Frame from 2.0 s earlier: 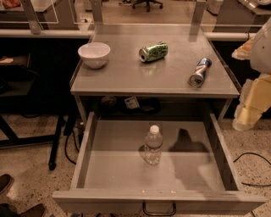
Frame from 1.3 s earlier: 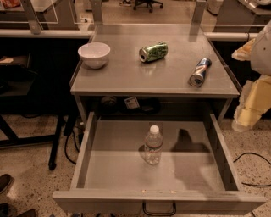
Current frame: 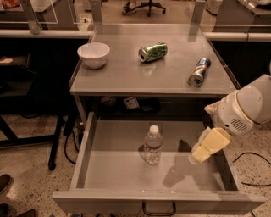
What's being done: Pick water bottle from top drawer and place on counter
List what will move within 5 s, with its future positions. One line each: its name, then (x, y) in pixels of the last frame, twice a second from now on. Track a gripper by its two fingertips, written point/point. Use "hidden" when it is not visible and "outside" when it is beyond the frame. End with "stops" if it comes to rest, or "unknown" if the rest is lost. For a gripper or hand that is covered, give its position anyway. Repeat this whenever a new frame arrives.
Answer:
robot gripper with yellow fingers: (193, 160)/(205, 108) (188, 165)/(204, 114) (180, 159)/(200, 113) (174, 152)/(198, 111) (170, 155)/(194, 113) (161, 151)/(184, 111) (157, 153)/(180, 114) (152, 157)/(175, 119) (149, 159)/(172, 123) (149, 161)/(172, 128) (149, 164)/(173, 132)

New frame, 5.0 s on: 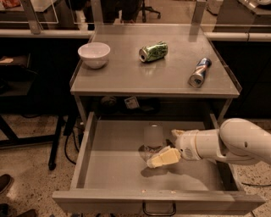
clear plastic water bottle: (153, 145) (153, 145) (153, 145) (154, 144) (154, 144) (153, 144) (152, 142) (154, 126) (155, 109) (156, 94) (158, 80)
robot gripper with yellow fingers: (149, 164)/(173, 132) (144, 159)/(165, 125) (144, 156)/(163, 128) (145, 148)/(159, 130) (147, 145)/(158, 131) (146, 144)/(158, 131) (145, 142)/(156, 129) (146, 126)/(156, 113) (146, 110)/(156, 97) (147, 95)/(157, 82) (148, 81)/(158, 69)

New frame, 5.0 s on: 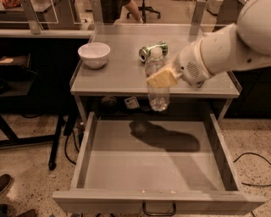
clear plastic water bottle: (158, 80) (158, 45) (150, 44) (143, 43) (138, 42) (137, 41) (139, 39) (141, 44) (143, 51) (144, 52) (145, 53)
robot gripper with yellow fingers: (148, 81)/(158, 69) (148, 49)/(157, 36) (140, 47)/(149, 35) (134, 45)/(142, 33) (130, 44)/(138, 32) (129, 42)/(137, 31) (132, 40)/(139, 29) (134, 45)/(141, 34) (136, 51)/(144, 40) (138, 52)/(145, 42) (138, 53)/(146, 43)

